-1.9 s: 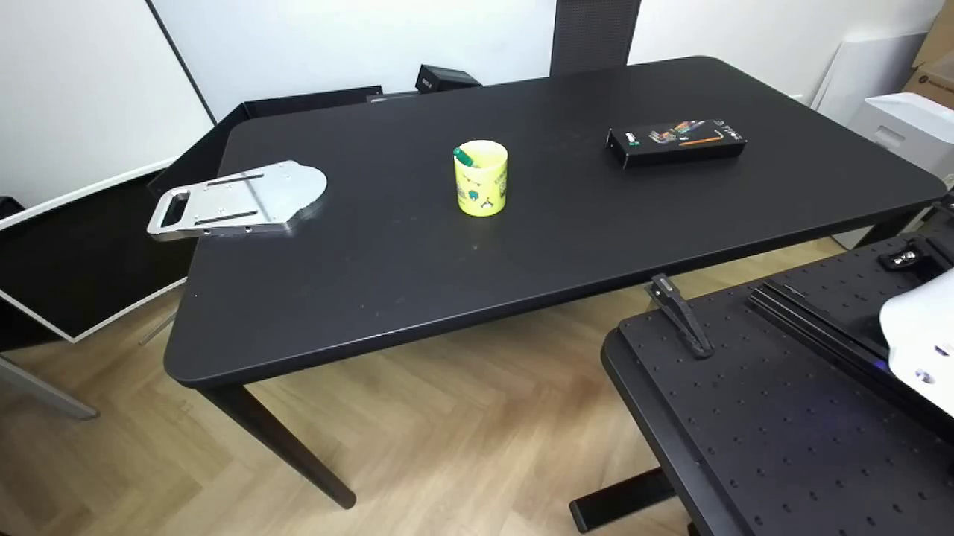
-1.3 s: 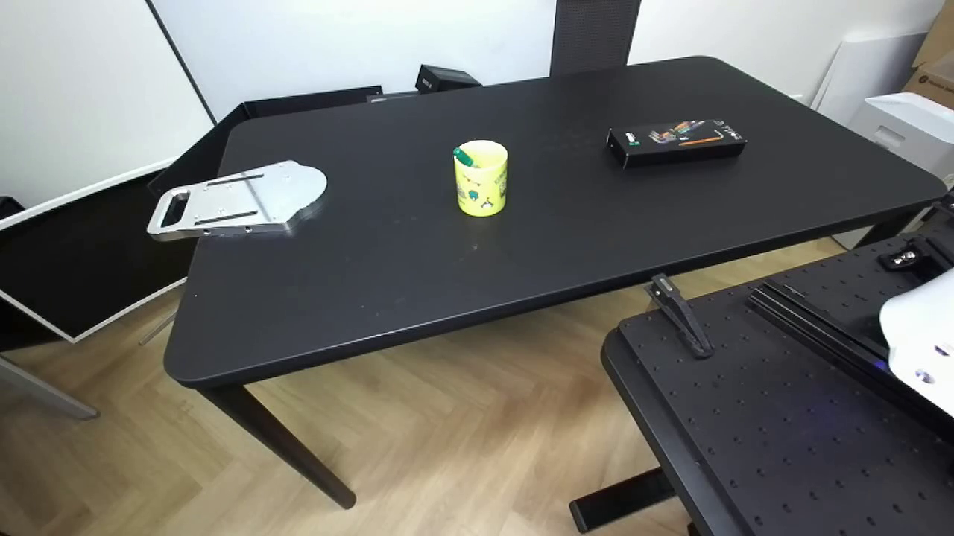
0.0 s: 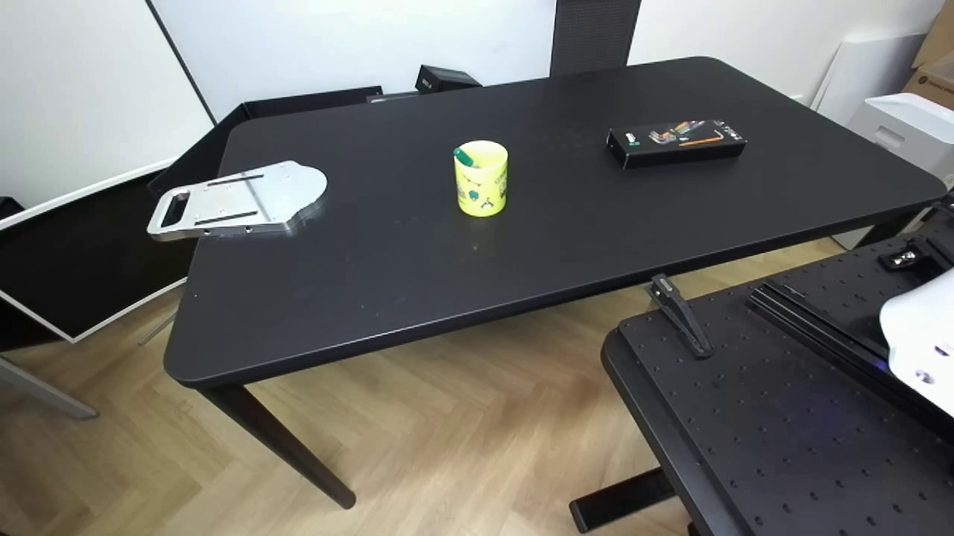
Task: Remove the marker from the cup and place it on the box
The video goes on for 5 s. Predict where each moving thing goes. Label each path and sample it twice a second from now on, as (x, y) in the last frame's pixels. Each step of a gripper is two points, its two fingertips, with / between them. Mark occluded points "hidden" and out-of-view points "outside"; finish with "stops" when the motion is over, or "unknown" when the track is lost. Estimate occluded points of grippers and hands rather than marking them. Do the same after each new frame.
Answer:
gripper: outside outside outside outside (463, 7)/(462, 42) (439, 56)/(440, 90) (438, 56)/(438, 89) (431, 102)/(434, 135) (436, 128)/(441, 160) (441, 130)/(445, 161) (449, 135)/(452, 165)

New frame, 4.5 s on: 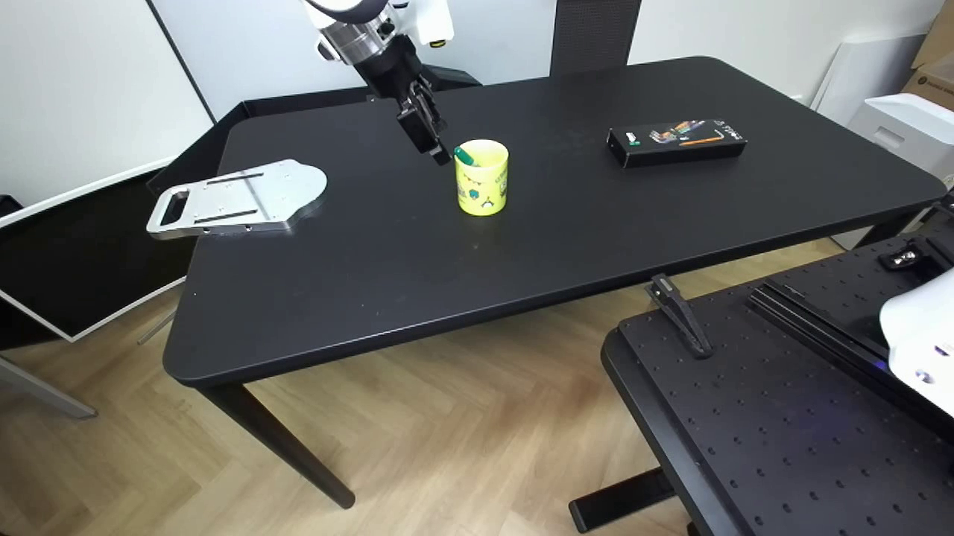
green marker: (475, 173) (475, 173) (475, 173) (475, 172) (475, 168) (475, 146) (485, 113) (510, 95) (540, 86) (573, 81) (610, 78)
gripper: (441, 130)/(445, 161) (448, 135)/(451, 165) (453, 139)/(454, 168) (457, 150)/(458, 165) (458, 151)/(459, 156) (457, 129)/(457, 134) (460, 86)/(460, 91) (487, 70)/(487, 75) (518, 64)/(518, 69) (552, 63)/(553, 68) (593, 56)/(594, 61)

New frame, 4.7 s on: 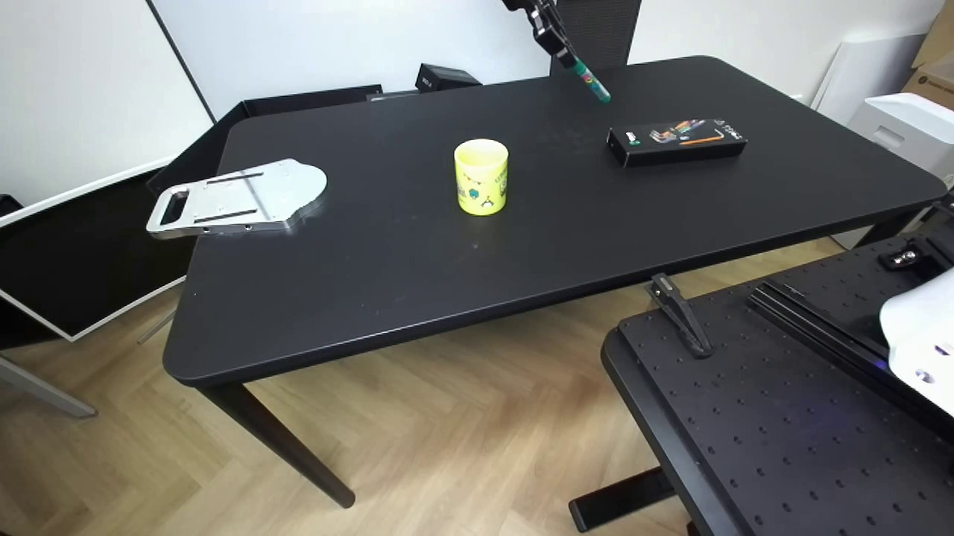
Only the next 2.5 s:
green marker: (589, 79) (628, 77) (650, 87) (671, 98) (659, 125) (651, 134)
gripper: (570, 59)/(570, 64) (610, 57)/(610, 62) (635, 67)/(635, 72) (653, 77)/(653, 82) (665, 84)/(664, 95) (652, 71)/(651, 95)

